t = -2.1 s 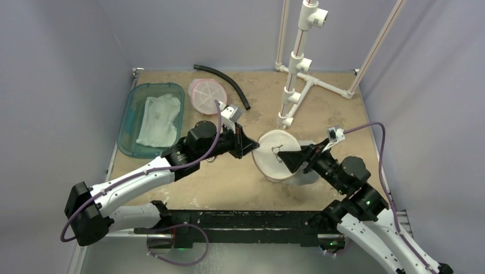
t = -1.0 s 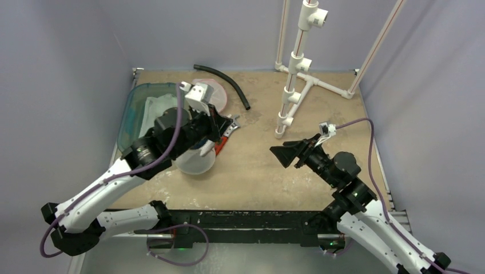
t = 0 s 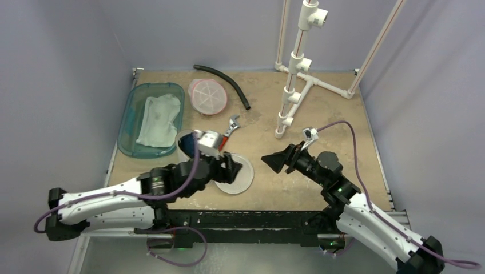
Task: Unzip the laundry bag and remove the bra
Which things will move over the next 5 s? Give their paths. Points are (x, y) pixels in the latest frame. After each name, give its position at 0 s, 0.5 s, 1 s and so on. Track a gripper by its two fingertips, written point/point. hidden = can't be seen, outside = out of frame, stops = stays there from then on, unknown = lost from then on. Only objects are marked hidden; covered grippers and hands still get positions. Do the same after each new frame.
navy blue lace bra: (192, 147) (195, 148) (197, 150) (199, 151) (200, 150) (200, 149) (199, 150) (199, 150) (199, 144) (199, 132) (205, 122)
robot's left gripper: (227, 158)/(242, 164) (195, 145)/(212, 141) (194, 141)/(210, 137) (191, 145)/(208, 141) (193, 146)/(204, 144) (199, 139)/(199, 139) (193, 144)/(206, 142) (193, 148)/(206, 148) (197, 141)/(198, 141) (197, 124)/(199, 124) (194, 107)/(195, 107)
robot's right gripper: (262, 157)/(272, 154) (241, 161)/(252, 157) (242, 162)/(253, 160) (249, 161)/(249, 161) (249, 160)/(250, 160) (250, 159)/(250, 159) (249, 159)/(252, 158) (247, 161)/(251, 160) (246, 161)/(251, 160) (244, 160)/(254, 157) (247, 147)/(258, 140)

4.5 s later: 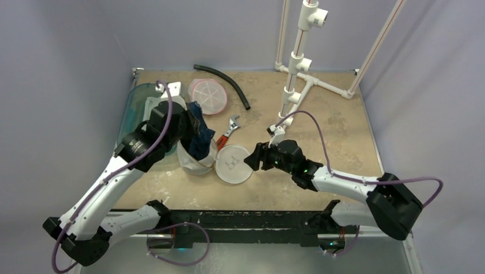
navy blue lace bra: (199, 131) (206, 121) (220, 130) (230, 149) (232, 143) (213, 118) (190, 95) (192, 95) (196, 102) (201, 108) (217, 107)
robot's left gripper: (197, 122)/(198, 121) (194, 105)/(195, 105) (205, 116)/(205, 117) (221, 137)/(221, 139) (221, 136)/(221, 137) (198, 94)/(199, 94) (185, 84)/(186, 83) (179, 84)/(179, 83) (186, 89)/(186, 88) (180, 99)/(186, 87) (169, 102)/(183, 103)
robot's right gripper: (245, 159)/(255, 156) (248, 146)/(258, 139) (257, 150)/(263, 135) (271, 149)/(277, 128) (243, 143)/(247, 123) (253, 115)/(263, 102) (216, 124)/(228, 113) (208, 113)/(221, 102) (195, 107)/(201, 101) (206, 105)/(206, 105) (230, 94)/(230, 94)

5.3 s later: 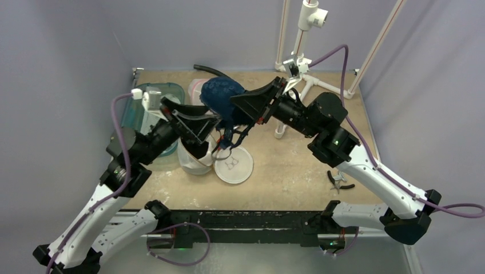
navy blue lace bra: (225, 106) (222, 111) (210, 107) (189, 98) (201, 108) (217, 132) (251, 140) (260, 140) (250, 136) (252, 140) (245, 137)
robot's left gripper: (209, 106)/(220, 115) (215, 109)/(221, 122) (215, 104)/(216, 105) (196, 92)/(197, 92) (207, 92)/(208, 92) (202, 98)/(209, 100) (165, 122)/(175, 134) (203, 126)/(209, 142) (207, 126)/(213, 150) (226, 127)/(225, 155) (232, 128)/(226, 157)
robot's right gripper: (231, 96)/(231, 96) (230, 105)/(230, 105) (227, 118)/(232, 105) (248, 121)/(258, 101) (209, 121)/(218, 105) (214, 104)/(214, 104) (245, 96)/(245, 96) (248, 105)/(248, 105) (248, 109)/(248, 109) (242, 109)/(242, 109) (226, 110)/(226, 110)

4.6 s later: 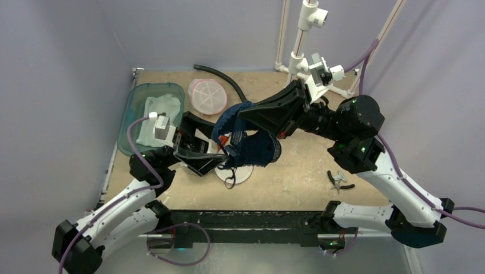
navy blue lace bra: (247, 138) (245, 137) (243, 137) (241, 136) (239, 133) (227, 128) (200, 109) (173, 90) (164, 100) (158, 109) (152, 115)
robot's left gripper: (230, 127)/(227, 155) (236, 128)/(230, 157) (235, 125)/(235, 150) (251, 125)/(249, 149) (254, 131)/(254, 134) (237, 123)/(238, 124) (184, 103)/(185, 103) (170, 87)/(171, 87) (151, 96)/(152, 96) (162, 111)/(164, 111) (129, 98)/(150, 90)
robot's right gripper: (240, 110)/(240, 110) (224, 110)/(224, 110) (225, 110)/(225, 110) (224, 113)/(224, 113) (226, 114)/(226, 114) (237, 130)/(240, 105) (246, 142)/(252, 117) (244, 169)/(250, 151) (251, 184)/(255, 165) stops

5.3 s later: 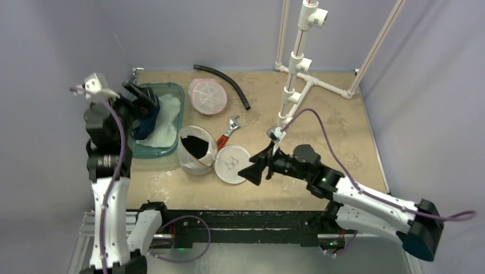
white mesh laundry bag with round lid: (214, 157) (214, 157) (214, 157) (217, 158) (221, 162) (222, 165) (223, 169) (223, 170) (222, 170) (223, 169) (228, 163)
black bra: (196, 147) (196, 147) (196, 147) (200, 147) (205, 148) (209, 149) (212, 149) (213, 149) (213, 149) (213, 149) (217, 144)
robot's left gripper: (133, 97)/(154, 87) (195, 134)/(215, 131) (192, 132)/(205, 130) (201, 137)/(209, 135) (195, 152)/(209, 151) (190, 151)/(211, 148) (197, 146)/(212, 143) (196, 144)/(212, 141) (199, 146)/(208, 145) (206, 144)/(207, 144) (213, 138)/(214, 138)
robot's right gripper: (239, 172)/(249, 160) (207, 152)/(223, 146) (203, 141)/(215, 139) (217, 141)/(217, 141) (222, 143)/(222, 143) (227, 149)/(227, 149) (229, 153)/(229, 153) (228, 154)/(228, 154) (228, 155)/(228, 155) (229, 154)/(229, 154) (235, 148)/(235, 148)

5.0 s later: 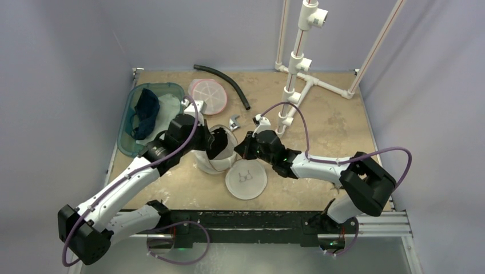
white mesh laundry bag with round lid: (229, 163) (227, 155) (231, 163) (238, 171) (241, 176) (242, 179) (244, 182) (242, 184) (240, 187) stops
black bra: (217, 144) (218, 136) (222, 144) (226, 153) (230, 158) (233, 161) (236, 164) (234, 162) (231, 159) (228, 162) (222, 169)
robot's left gripper: (213, 137)/(214, 138) (216, 126)/(216, 127) (222, 137)/(223, 138) (230, 153)/(230, 154) (228, 158)/(228, 159) (234, 165)/(234, 166) (234, 165)/(234, 166) (236, 159)/(236, 160) (231, 146)/(231, 147) (236, 157)/(236, 158) (230, 153)/(230, 154)
robot's right gripper: (235, 148)/(235, 148) (229, 145)/(241, 143) (239, 136)/(244, 135) (242, 143)/(249, 142) (248, 148)/(260, 141) (238, 162)/(245, 156) (243, 157)/(243, 157) (247, 152)/(252, 151) (257, 145)/(270, 142) (261, 152)/(272, 142) (259, 161)/(266, 147)

